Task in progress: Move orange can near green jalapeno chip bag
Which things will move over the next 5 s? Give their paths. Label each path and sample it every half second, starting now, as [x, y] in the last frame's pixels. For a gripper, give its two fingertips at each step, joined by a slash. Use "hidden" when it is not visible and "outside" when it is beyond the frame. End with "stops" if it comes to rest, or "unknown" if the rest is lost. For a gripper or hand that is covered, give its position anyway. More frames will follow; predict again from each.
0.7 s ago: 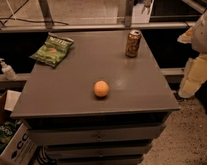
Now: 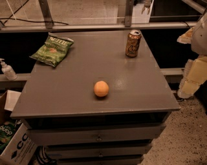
robot gripper: [182, 96]/[178, 40] [170, 91]/[171, 42] [159, 87]/[164, 43] [149, 82]/[159, 43] [143, 73]/[159, 40] [139, 67]/[159, 38] [138, 67]/[158, 39] [135, 64]/[156, 39] [130, 58]/[152, 38] [126, 53]/[148, 37] [123, 50]/[140, 37]

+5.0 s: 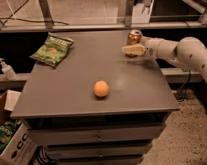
orange soda can: [133, 44] [131, 44] [124, 43] [114, 42] [108, 42] [101, 42] [91, 43] [81, 44] [75, 45] [72, 46] [72, 46]
robot gripper: [123, 50]/[140, 37] [122, 46]/[130, 38] [116, 45]/[121, 38] [106, 45]/[111, 38] [100, 45]/[105, 38] [93, 45]/[98, 38] [83, 46]/[88, 38] [73, 47]/[78, 38] [68, 49]/[72, 39] [65, 51]/[69, 40] [65, 51]/[70, 39]

